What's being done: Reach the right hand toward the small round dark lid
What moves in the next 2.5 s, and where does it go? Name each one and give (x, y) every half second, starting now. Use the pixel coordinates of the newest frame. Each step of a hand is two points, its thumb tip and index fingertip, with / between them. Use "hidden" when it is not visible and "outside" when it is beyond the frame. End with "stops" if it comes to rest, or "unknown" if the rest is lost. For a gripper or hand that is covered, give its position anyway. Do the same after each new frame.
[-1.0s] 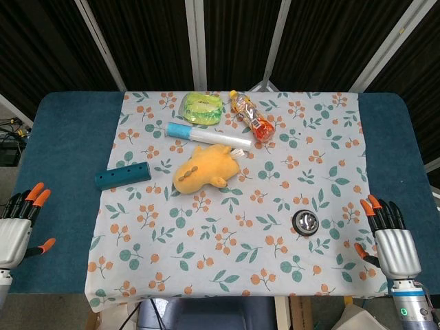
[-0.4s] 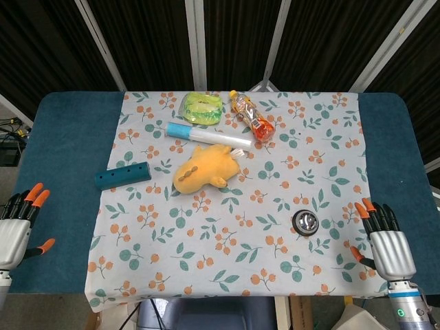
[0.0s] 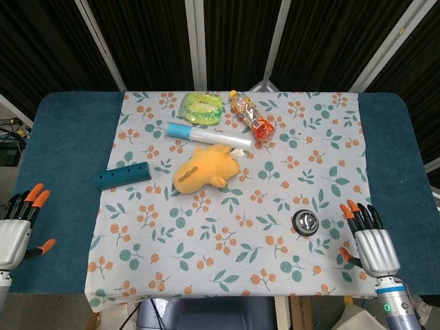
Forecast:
right robot hand: (341, 249)/(342, 206) (331, 241)/(324, 210) (323, 241)/(316, 211) (322, 245)/(314, 215) (323, 249)/(313, 218) (323, 250)/(313, 219)

